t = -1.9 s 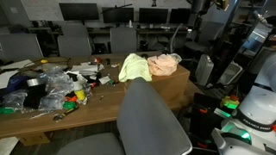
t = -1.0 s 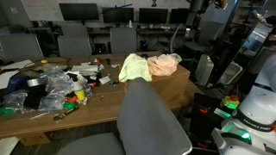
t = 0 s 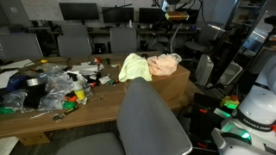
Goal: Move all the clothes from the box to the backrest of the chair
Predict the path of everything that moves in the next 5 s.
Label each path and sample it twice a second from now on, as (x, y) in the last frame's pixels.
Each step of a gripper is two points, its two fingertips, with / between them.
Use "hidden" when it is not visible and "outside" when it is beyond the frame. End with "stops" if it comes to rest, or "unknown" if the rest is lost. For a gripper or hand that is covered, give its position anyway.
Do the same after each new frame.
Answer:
peach shirt: (162, 65) (162, 65) (162, 65) (162, 65) (162, 65) (162, 65) (163, 65) (164, 62) (171, 61) (179, 61) (187, 61)
gripper: (165, 37)/(155, 38) (168, 47)/(158, 49) (166, 52)/(155, 53) (166, 59)/(154, 59) (167, 63)/(155, 64) (165, 65)/(157, 65) (161, 64)/(160, 64) (166, 54)/(166, 54) (178, 42)/(177, 42) (193, 34)/(192, 34) (208, 32)/(208, 32)

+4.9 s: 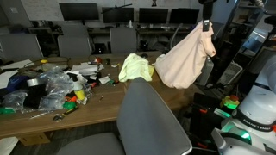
peach shirt: (186, 61) (192, 64) (198, 68) (189, 78) (183, 83) (176, 84) (164, 85) (157, 92) (155, 102) (155, 104) (148, 108)
gripper: (206, 32)/(206, 32) (221, 29)/(222, 29) (222, 29)/(223, 29) (208, 36)/(210, 36) (199, 42)/(201, 43) (189, 50)/(191, 50) (154, 58)/(154, 59) (139, 69)/(139, 69) (147, 90)/(147, 91) (150, 93)/(150, 94) (150, 83)/(149, 93)

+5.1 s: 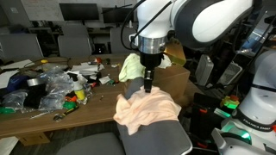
white towel: (167, 60) (167, 60) (167, 60) (167, 60) (167, 60) (167, 60) (167, 61) (166, 60) (166, 59) (164, 56) (166, 53)
gripper: (149, 81)/(148, 91) (152, 58)/(146, 68) (165, 41)/(155, 44) (167, 43)/(156, 42) (165, 52)/(155, 50) (168, 55)/(157, 53) (167, 59)/(158, 57) (167, 62)/(159, 60) (163, 59)/(161, 58) (162, 49)/(162, 49) (170, 41)/(170, 41)

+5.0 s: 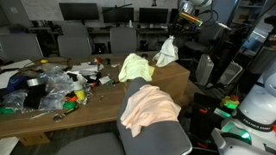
white towel: (166, 53) (173, 52) (179, 51) (183, 54) (184, 64) (183, 72) (175, 74) (168, 76) (162, 83) (155, 101) (155, 107)
gripper: (170, 41)/(170, 41) (176, 36)/(175, 36) (183, 30)/(183, 29) (191, 32)/(191, 32) (192, 39)/(192, 39) (189, 47)/(189, 47) (182, 55)/(182, 56) (163, 59)/(163, 60) (152, 67)/(152, 67) (150, 70)/(151, 74) (150, 58)/(148, 66)

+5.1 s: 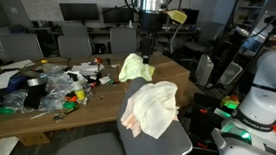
gripper: (150, 54)/(146, 63) (147, 38)/(138, 46) (142, 36)/(132, 45) (141, 43)/(131, 52) (146, 48)/(135, 53) (151, 52)/(140, 56) (150, 58)/(139, 60) (151, 62)/(141, 64) (149, 63)/(138, 64) (149, 64)/(139, 66) (149, 65)/(141, 66)

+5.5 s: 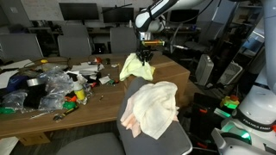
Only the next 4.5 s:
pale yellow-green towel: (136, 68) (139, 59) (141, 49) (146, 45) (150, 37) (155, 28) (164, 38) (173, 45) (177, 50) (175, 56)
pink cloth: hidden hidden (137, 66) (139, 66) (142, 66) (146, 67) stops
gripper: (146, 66)/(144, 66) (144, 55)/(143, 55) (147, 40)/(145, 40) (150, 36)/(149, 35) (153, 23)/(152, 22) (159, 15)/(158, 15) (169, 26)/(168, 26) (177, 32)/(176, 32) (181, 37)/(181, 37) (180, 40)/(181, 41)

